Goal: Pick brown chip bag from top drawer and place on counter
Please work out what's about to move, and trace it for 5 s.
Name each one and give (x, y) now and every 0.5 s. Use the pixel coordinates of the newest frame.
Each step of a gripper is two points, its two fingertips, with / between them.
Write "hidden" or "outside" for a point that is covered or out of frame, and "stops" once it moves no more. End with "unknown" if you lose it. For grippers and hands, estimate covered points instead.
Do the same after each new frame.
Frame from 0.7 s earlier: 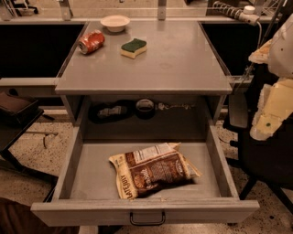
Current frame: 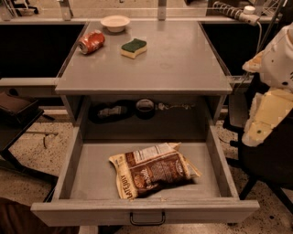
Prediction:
brown chip bag: (153, 170) (153, 170) (153, 170) (153, 170) (153, 170) (153, 170) (153, 170) (154, 169) (157, 162) (161, 146) (160, 111)
robot gripper: (249, 143)/(244, 67) (219, 161)/(218, 97) (209, 166)/(209, 106) (200, 169)/(202, 111) (174, 183)/(179, 128) (159, 187)/(167, 138) (153, 186)/(161, 146) (152, 180)/(159, 151) (156, 166)/(160, 148) (160, 146)/(163, 136) (158, 112)/(162, 102)

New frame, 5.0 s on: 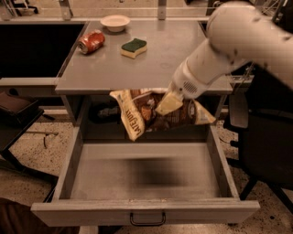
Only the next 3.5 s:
brown chip bag: (160, 111) (158, 90) (158, 71) (163, 59) (177, 56) (177, 59) stops
robot gripper: (158, 112)/(162, 102) (156, 90)/(160, 80) (155, 72)/(160, 62) (160, 60)/(163, 51) (173, 57)/(174, 48) (173, 62)/(175, 53) (173, 63)/(175, 53) (171, 65)/(177, 50)

